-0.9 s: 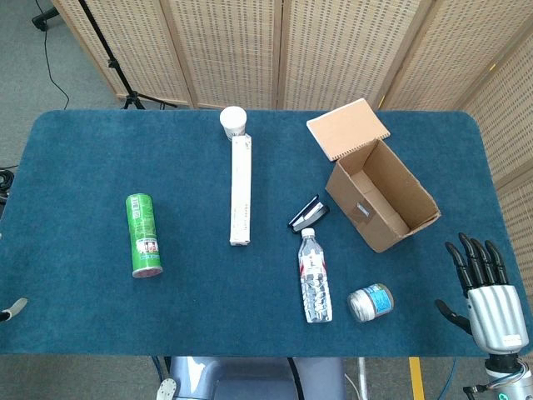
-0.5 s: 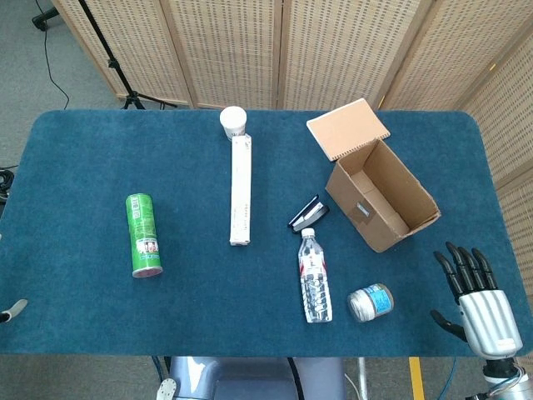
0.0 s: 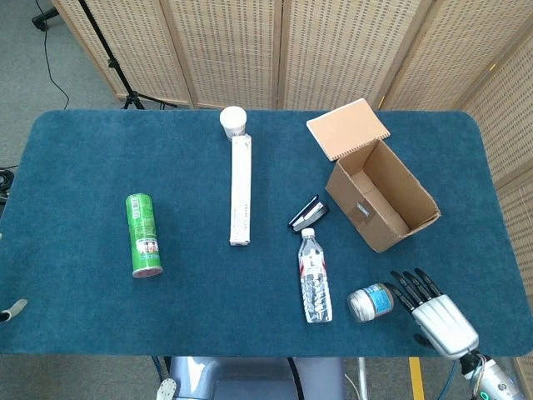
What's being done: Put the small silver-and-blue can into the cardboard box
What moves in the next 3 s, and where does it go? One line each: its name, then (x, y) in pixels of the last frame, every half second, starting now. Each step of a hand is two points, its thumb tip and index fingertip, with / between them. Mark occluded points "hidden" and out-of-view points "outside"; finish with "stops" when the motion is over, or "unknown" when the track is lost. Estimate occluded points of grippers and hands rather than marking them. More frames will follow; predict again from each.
small silver-and-blue can: (371, 302) (371, 302) (370, 304) (367, 281) (372, 210) (371, 173) (369, 173)
right robot hand: (416, 337)/(386, 284) (392, 329)/(360, 280) (375, 322)/(346, 271) (369, 299)/(357, 264) (367, 229)/(370, 190) (363, 191)/(375, 153) (360, 190)/(373, 154)

